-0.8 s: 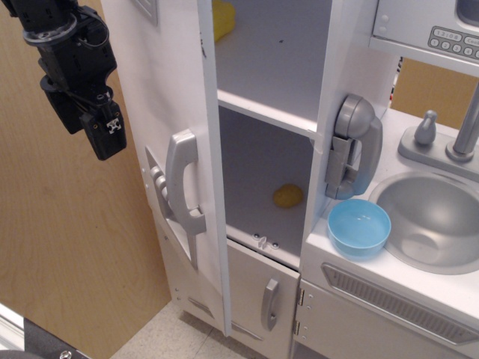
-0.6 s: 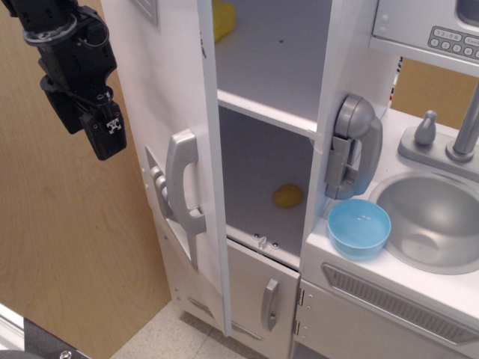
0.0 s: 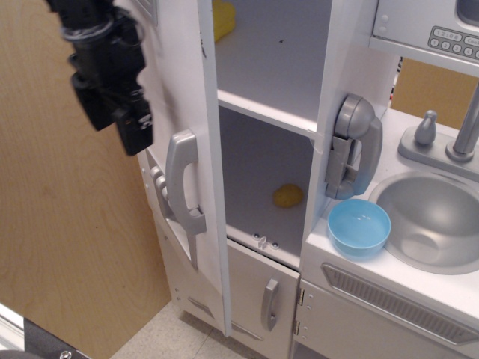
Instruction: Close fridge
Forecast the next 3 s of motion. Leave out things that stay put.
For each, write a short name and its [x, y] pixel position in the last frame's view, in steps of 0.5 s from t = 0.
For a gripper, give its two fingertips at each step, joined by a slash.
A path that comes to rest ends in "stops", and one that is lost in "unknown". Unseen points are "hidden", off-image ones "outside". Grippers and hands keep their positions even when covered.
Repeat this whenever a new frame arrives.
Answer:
white fridge door: [169, 123] [183, 121] [203, 118] [219, 115] [222, 114] stops
black robot gripper: [105, 127]/[138, 151] [127, 113]/[161, 135] [147, 105]/[183, 125] [165, 96]/[201, 113] [169, 88]/[206, 104] [170, 86]/[208, 101] [172, 82]/[210, 98]

